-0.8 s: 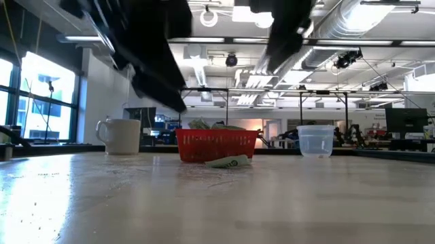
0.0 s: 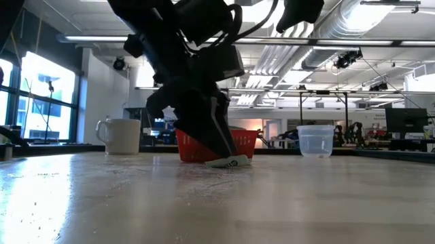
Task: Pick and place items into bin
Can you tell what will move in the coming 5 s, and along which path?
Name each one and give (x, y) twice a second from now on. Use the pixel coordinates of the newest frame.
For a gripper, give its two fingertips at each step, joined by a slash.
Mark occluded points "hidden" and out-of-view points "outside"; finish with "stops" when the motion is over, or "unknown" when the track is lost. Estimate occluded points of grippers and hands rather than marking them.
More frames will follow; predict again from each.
folded green banknote: (228, 161) (230, 162) (212, 119) (217, 88) (212, 122) stops
robot's left gripper: (233, 152)/(227, 156) (228, 175)/(223, 180) (203, 118)/(202, 118) (219, 94)/(219, 94) (203, 109)/(205, 110) (156, 20)/outside outside (145, 13)/outside (114, 43)/(105, 8) (91, 83)/(77, 45) (90, 87)/(76, 50)
robot's right gripper: outside/(277, 29) outside/(277, 28) outside/(275, 27) outside/(273, 25) outside/(272, 24) (265, 1)/(252, 17) outside outside/(300, 2) (339, 41)/(331, 70) (339, 80)/(335, 101) (339, 79)/(334, 101)

